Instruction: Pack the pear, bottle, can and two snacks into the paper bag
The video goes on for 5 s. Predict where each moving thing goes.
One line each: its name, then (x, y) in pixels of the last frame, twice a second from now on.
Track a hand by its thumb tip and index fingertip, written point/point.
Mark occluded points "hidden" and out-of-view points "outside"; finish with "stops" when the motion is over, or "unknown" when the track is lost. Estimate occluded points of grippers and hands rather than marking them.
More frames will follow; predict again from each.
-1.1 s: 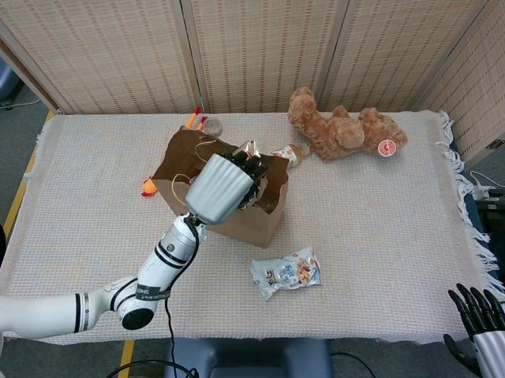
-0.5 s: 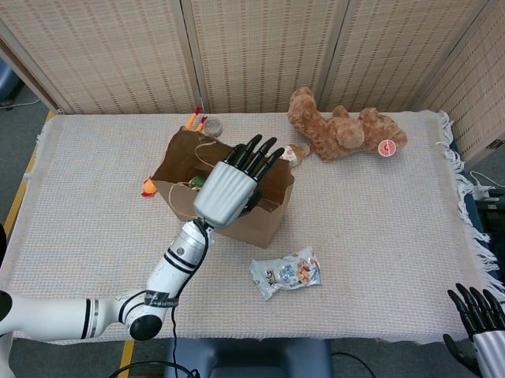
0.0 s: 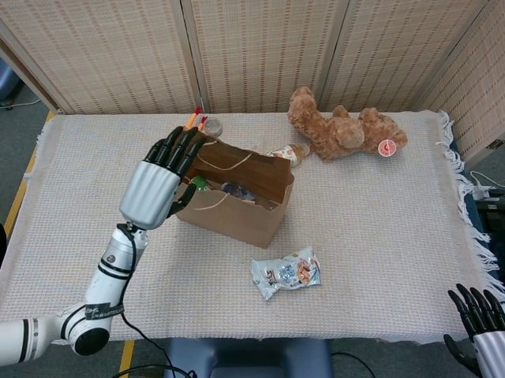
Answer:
light blue snack packet: (286, 272) (286, 272) (286, 272) (286, 272) (286, 272) (286, 272) (287, 274) (292, 275) (284, 254) (261, 196) (231, 170)
left robot hand: (193, 185)/(205, 137) (92, 228)/(85, 181) (45, 275)/(36, 231) (49, 276)/(40, 234) (47, 277)/(39, 234) (46, 276)/(36, 233) (47, 276)/(37, 233) (50, 278)/(42, 235) stops
right robot hand: (446, 335)/(450, 291) (444, 335)/(448, 291) (442, 332)/(447, 287) (395, 308)/(391, 250) (352, 295)/(327, 243) (312, 298)/(282, 253) (299, 298)/(274, 259) (299, 285)/(287, 263) (291, 261)/(281, 242) (271, 206)/(261, 182) (241, 175)/(232, 140)

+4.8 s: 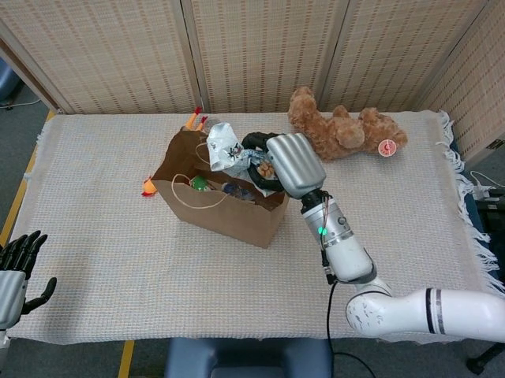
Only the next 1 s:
light blue snack packet: (241, 159) (215, 187) (225, 188)
right robot hand: (251, 169)/(245, 144) (227, 186)/(213, 133) (256, 187)/(245, 129)

